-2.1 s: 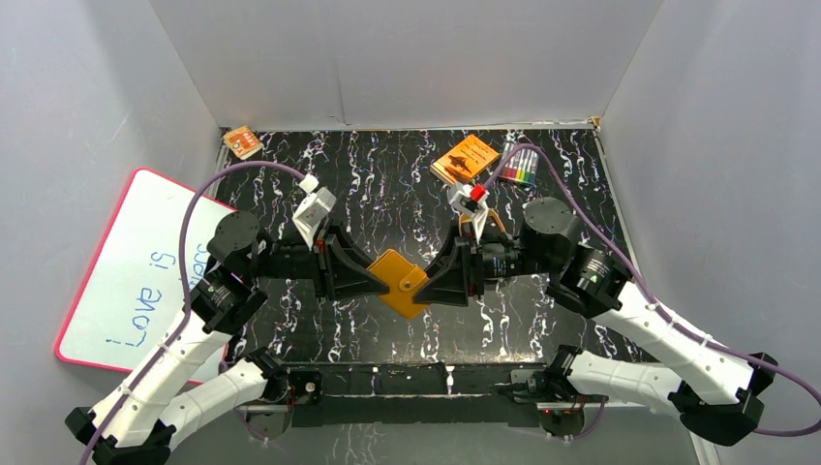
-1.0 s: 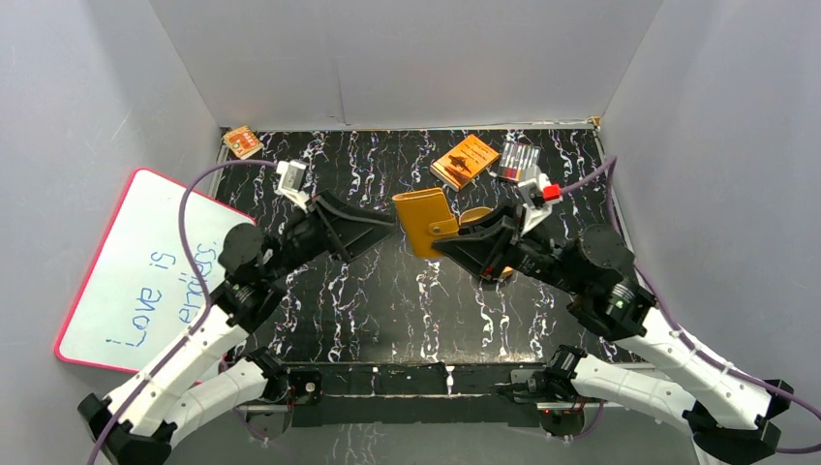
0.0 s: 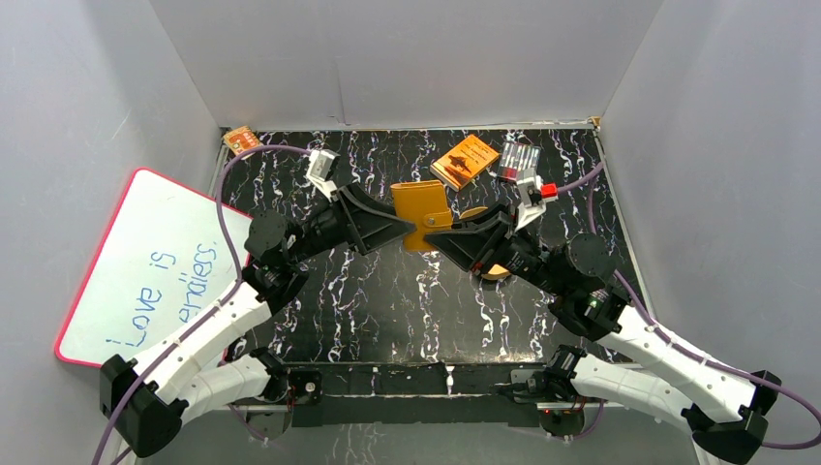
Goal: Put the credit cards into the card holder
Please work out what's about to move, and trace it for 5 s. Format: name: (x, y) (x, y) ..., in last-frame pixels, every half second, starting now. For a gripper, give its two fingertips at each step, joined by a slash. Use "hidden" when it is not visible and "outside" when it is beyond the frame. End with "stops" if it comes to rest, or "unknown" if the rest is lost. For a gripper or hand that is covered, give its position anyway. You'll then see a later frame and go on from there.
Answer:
orange leather card holder: (423, 216) (419, 217) (417, 221) (414, 229) (410, 231) (409, 233) (407, 235) (406, 237) (404, 239) (395, 244) (386, 249)
robot's left gripper: (418, 217)/(416, 223) (419, 223)/(418, 225) (416, 227)/(415, 229) (413, 235)/(412, 237) (408, 238)/(406, 241) (408, 240)/(406, 242) (406, 240)/(403, 247) (406, 243)/(405, 245) (405, 244)/(404, 246) (403, 242)/(403, 244) (363, 242)/(367, 242)
robot's right gripper: (425, 232)/(427, 227) (421, 234)/(423, 230) (421, 246)/(426, 234) (420, 254)/(423, 242) (415, 254)/(416, 243) (414, 255)/(414, 250) (413, 256)/(413, 251) (413, 257)/(414, 252) (411, 257)/(412, 253) (410, 267)/(419, 247) (461, 247)/(484, 226)

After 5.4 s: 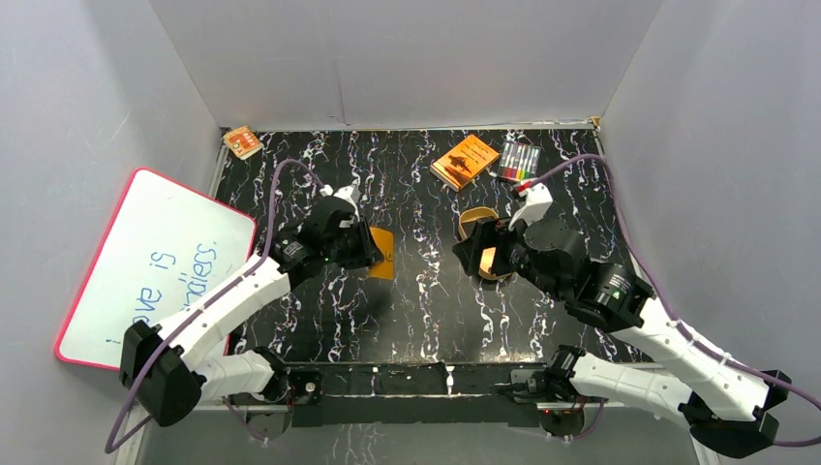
orange leather card holder: (378, 253) (395, 249) (413, 244) stops
robot's left gripper: (376, 256)/(381, 256) (390, 255)/(393, 253) (413, 246)/(416, 244) (416, 247)/(419, 244) (408, 253)/(420, 244) (398, 252)/(413, 244) (394, 252)/(409, 244) (384, 252)/(403, 244) (339, 240)/(369, 229) (326, 246)/(356, 231) (311, 221)/(345, 207)
robot's right gripper: (456, 245)/(492, 238) (480, 255)/(517, 252) (470, 275)/(505, 270) (471, 275)/(506, 271) (470, 275)/(505, 271) (471, 275)/(505, 271) (470, 276)/(504, 272) (470, 276)/(505, 271) (473, 268)/(510, 265) (473, 236)/(509, 246) (446, 217)/(486, 216)

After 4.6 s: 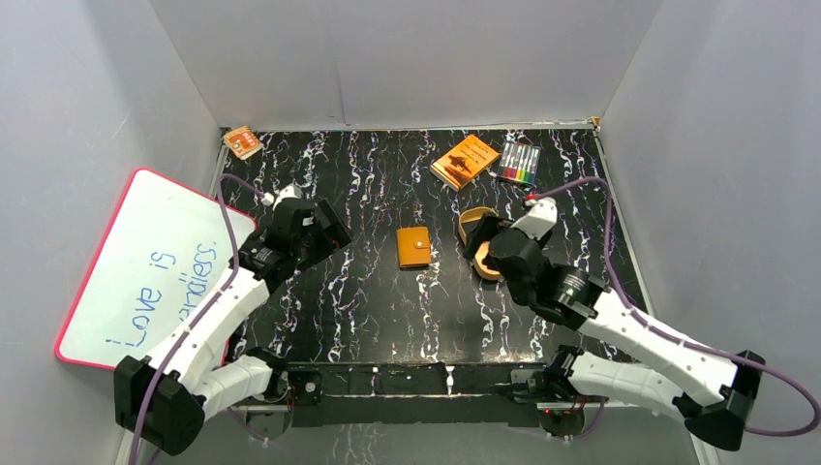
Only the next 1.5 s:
robot's left gripper: (322, 252)/(352, 233) (308, 202)/(344, 190) (283, 114)/(326, 108) (253, 98)/(298, 90)
robot's right gripper: (470, 234)/(506, 243) (446, 209)/(486, 207) (484, 93)/(536, 88) (486, 111)/(542, 101)

